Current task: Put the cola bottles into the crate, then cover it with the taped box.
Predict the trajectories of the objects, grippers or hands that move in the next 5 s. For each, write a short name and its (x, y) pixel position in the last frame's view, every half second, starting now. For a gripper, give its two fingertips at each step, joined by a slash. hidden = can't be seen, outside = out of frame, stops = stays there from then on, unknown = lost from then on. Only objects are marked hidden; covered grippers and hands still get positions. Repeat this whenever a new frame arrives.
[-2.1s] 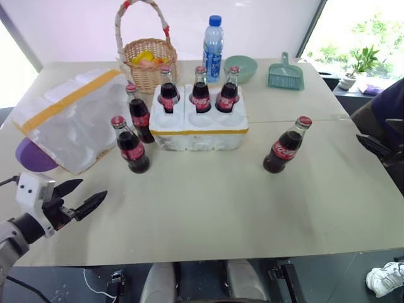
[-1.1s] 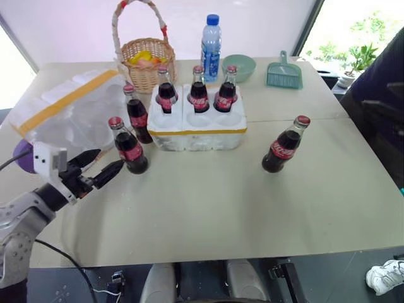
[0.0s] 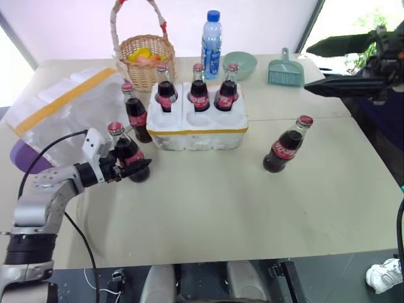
glass cola bottle: (129, 155) (171, 100) (203, 94) (207, 107) (207, 111) (208, 111) (208, 111) (207, 111) (207, 112) (212, 111) (207, 112)
glass cola bottle: (137, 116) hidden (145, 111) (144, 112) (144, 112) (146, 112) (146, 112) (145, 112) (136, 103) (125, 65) (166, 95)
glass cola bottle: (286, 146) (294, 147) (294, 147) (293, 147) (293, 146) (294, 146) (294, 147) (294, 147) (293, 147) (299, 148) (293, 147)
white foam box lid with yellow tape: (68, 119) (80, 113) (79, 114) (79, 114) (79, 114) (80, 114) (80, 113) (78, 112) (78, 114) (84, 111) (77, 114)
left gripper: (131, 149)/(151, 160) (178, 101)/(198, 110) (204, 93)/(223, 101) (200, 102)/(220, 115) (151, 107)/(173, 119) (126, 110)/(149, 121) (132, 110)/(154, 122) (137, 108)/(157, 122) (134, 104)/(151, 113) (132, 66)/(149, 74) (166, 96)/(183, 106)
right gripper: (306, 51)/(304, 87) (300, 58)/(294, 92) (297, 62)/(288, 94) (294, 70)/(284, 100) (292, 73)/(281, 103) (292, 74)/(281, 103) (292, 75)/(280, 104) (291, 76)/(279, 105) (291, 78)/(279, 108) (292, 81)/(279, 110) (292, 86)/(278, 114)

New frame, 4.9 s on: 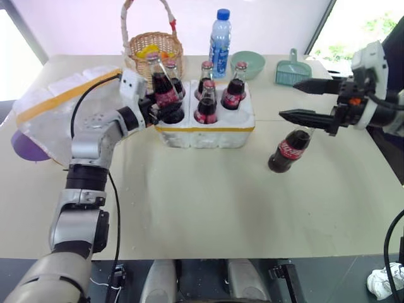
glass cola bottle: (206, 112) (208, 111) (207, 112) (207, 113) (206, 113) (206, 113) (205, 112) (208, 111) (206, 111) (203, 111) (198, 111)
glass cola bottle: (165, 92) (171, 110) (172, 112) (172, 113) (172, 113) (172, 113) (170, 112) (173, 111) (171, 111) (169, 112) (163, 112)
glass cola bottle: (292, 146) (294, 147) (293, 146) (293, 146) (291, 146) (292, 146) (291, 132) (254, 73) (240, 101) (234, 112) (229, 111)
left gripper: (165, 95)/(182, 104) (170, 100)/(190, 112) (158, 69)/(172, 85) (193, 134)/(196, 166) (202, 125)/(207, 156) (206, 121)/(212, 151) (205, 119)/(211, 149) (196, 114)/(207, 143) (181, 112)/(193, 140) (148, 98)/(162, 129) outside
right gripper: (292, 86)/(278, 114) (293, 86)/(278, 114) (331, 90)/(315, 120) (327, 151)/(310, 175) (310, 148)/(289, 163) (296, 138)/(275, 148) (291, 126)/(275, 133) (251, 68)/(237, 78) (245, 93)/(230, 110) (266, 83)/(254, 107) (294, 45)/(291, 81)

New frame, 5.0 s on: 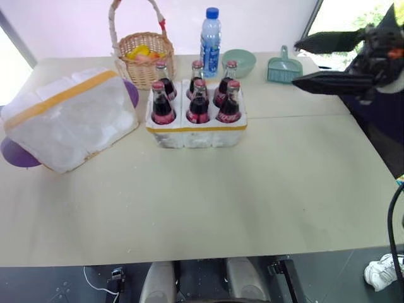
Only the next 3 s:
white foam box lid with yellow tape: (69, 118) (75, 116) (79, 113) (79, 112) (79, 35) (199, 30) (208, 76)
left gripper: outside (4, 133)/(23, 158) (30, 137)/(49, 157) (37, 143)/(47, 151) (50, 73)/(59, 81) (128, 42)/(131, 49) (143, 68)/(146, 74)
right gripper: (294, 45)/(291, 81) (292, 49)/(288, 81) (297, 59)/(295, 97) (294, 63)/(290, 100) (303, 73)/(295, 108) (309, 78)/(297, 110) (309, 74)/(296, 104)

